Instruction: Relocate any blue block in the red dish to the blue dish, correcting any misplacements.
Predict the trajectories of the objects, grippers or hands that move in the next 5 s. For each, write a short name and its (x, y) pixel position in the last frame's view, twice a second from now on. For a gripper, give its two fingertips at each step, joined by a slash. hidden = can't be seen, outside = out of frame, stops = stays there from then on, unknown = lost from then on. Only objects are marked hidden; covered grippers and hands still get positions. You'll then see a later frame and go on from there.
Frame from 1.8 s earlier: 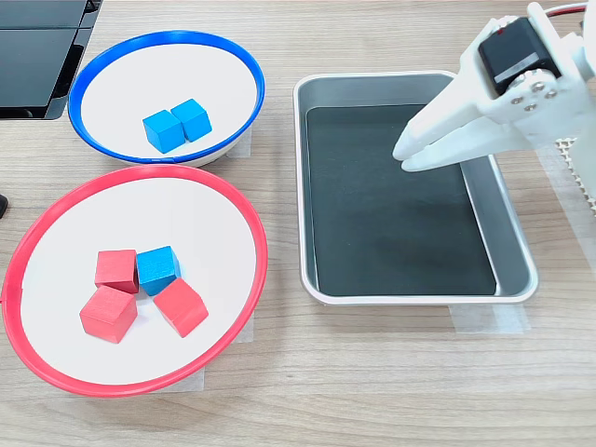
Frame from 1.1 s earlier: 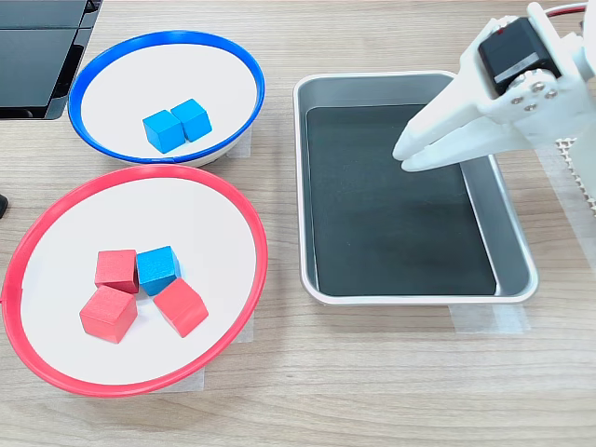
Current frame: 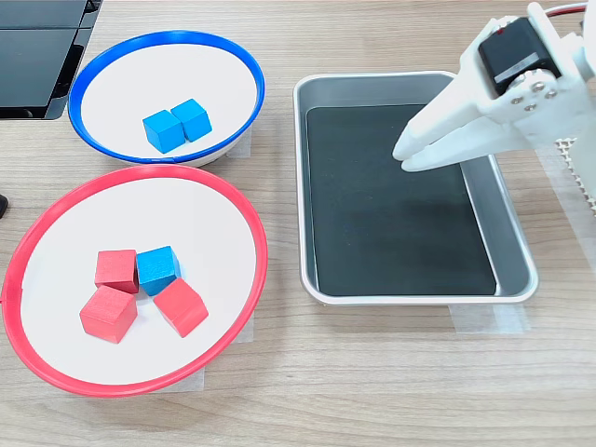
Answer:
red cube: (181, 306) (181, 306) (181, 306) (181, 306) (181, 306) (181, 306) (181, 306) (181, 306) (183, 305) (193, 301) (203, 296)
gripper: (383, 189)/(383, 189) (383, 193)/(383, 192) (352, 128)/(352, 127) (229, 96)/(229, 96) (186, 160)/(174, 150) (171, 244)/(151, 236) (177, 266)/(146, 259) (187, 274)/(156, 268) (172, 279)/(143, 274) (173, 282)/(143, 277) (192, 300)/(159, 297)

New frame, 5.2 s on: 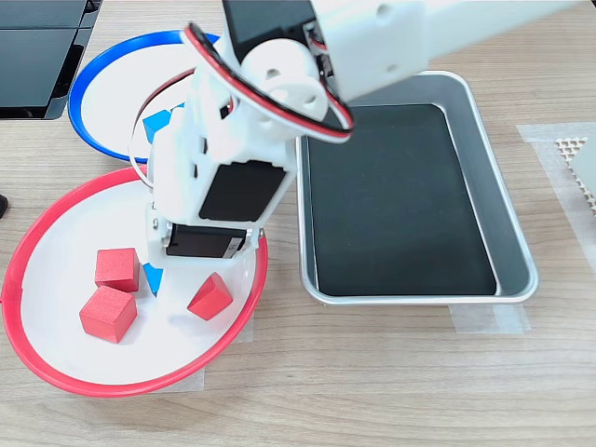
blue cube: (163, 270) (162, 267) (161, 265) (163, 259) (122, 256) (143, 142) (193, 43) (180, 37) (161, 48) (160, 61) (160, 97)
red cube: (208, 294) (209, 289) (211, 283) (211, 281) stops
gripper: (197, 299)/(165, 296) (195, 297)/(168, 295) (191, 297)/(164, 295) (188, 295)/(180, 294) (175, 318)/(174, 318) (154, 224)/(153, 223) (199, 97)/(199, 96) (187, 84)/(187, 83) (166, 96)/(167, 95) (166, 103)/(167, 102) (172, 129)/(180, 118)

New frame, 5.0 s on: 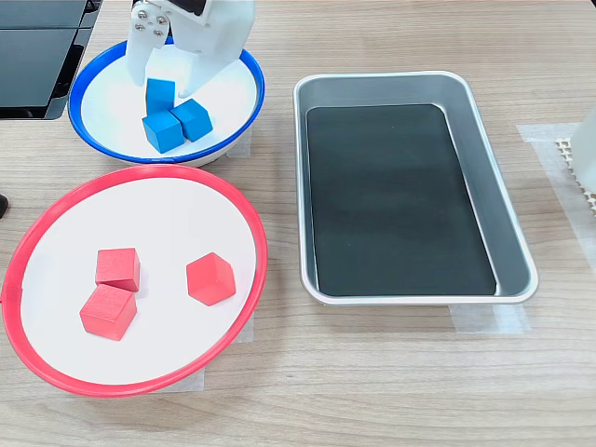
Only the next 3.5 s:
gripper: (172, 129)/(180, 118) (164, 110)/(166, 108) (219, 64)/(219, 63) (328, 138)/(328, 138) (363, 187)/(364, 186) (371, 189)/(371, 189) (370, 189)/(370, 189) (364, 187)/(364, 187)

